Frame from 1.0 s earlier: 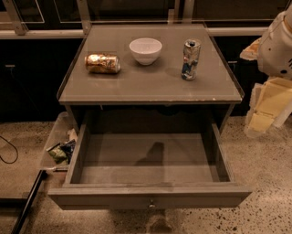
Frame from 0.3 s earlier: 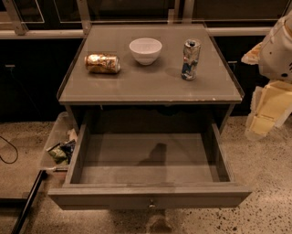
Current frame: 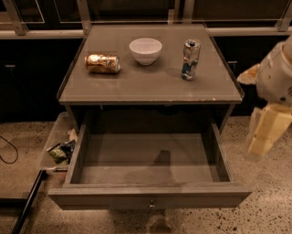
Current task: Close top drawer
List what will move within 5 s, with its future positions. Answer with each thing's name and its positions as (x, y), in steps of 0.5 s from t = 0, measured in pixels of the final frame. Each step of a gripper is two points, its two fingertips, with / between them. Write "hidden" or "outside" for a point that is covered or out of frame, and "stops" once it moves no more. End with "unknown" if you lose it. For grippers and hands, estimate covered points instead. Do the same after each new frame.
gray wooden drawer with knob: (150, 156) (150, 156) (150, 156) (150, 156) (150, 155) (150, 153) (150, 151) (150, 150) (150, 149) (149, 143) (149, 137)
robot gripper with yellow fingers: (238, 80)/(251, 157) (229, 137)/(239, 187) (227, 190)/(228, 201) (227, 191)/(228, 199) (220, 193)/(221, 199) (209, 194)/(210, 200) (198, 196)/(199, 201) (197, 196)/(199, 201) (198, 197)/(199, 203) (196, 179)/(203, 216) (193, 165)/(198, 192)

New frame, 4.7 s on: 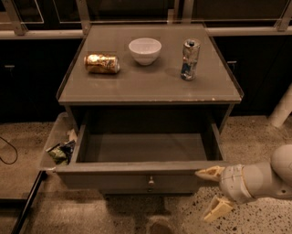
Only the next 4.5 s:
gray wooden drawer with knob: (149, 141) (149, 135) (149, 130) (149, 127) (149, 125) (149, 123) (148, 118) stops
robot gripper with yellow fingers: (195, 173)/(205, 220) (193, 160)/(195, 178) (194, 152)/(194, 159) (198, 148)/(199, 152) (201, 148)/(201, 152) (202, 143)/(203, 159) (207, 128)/(209, 175) (207, 126)/(210, 176) (211, 122)/(219, 177) (215, 119)/(228, 178)

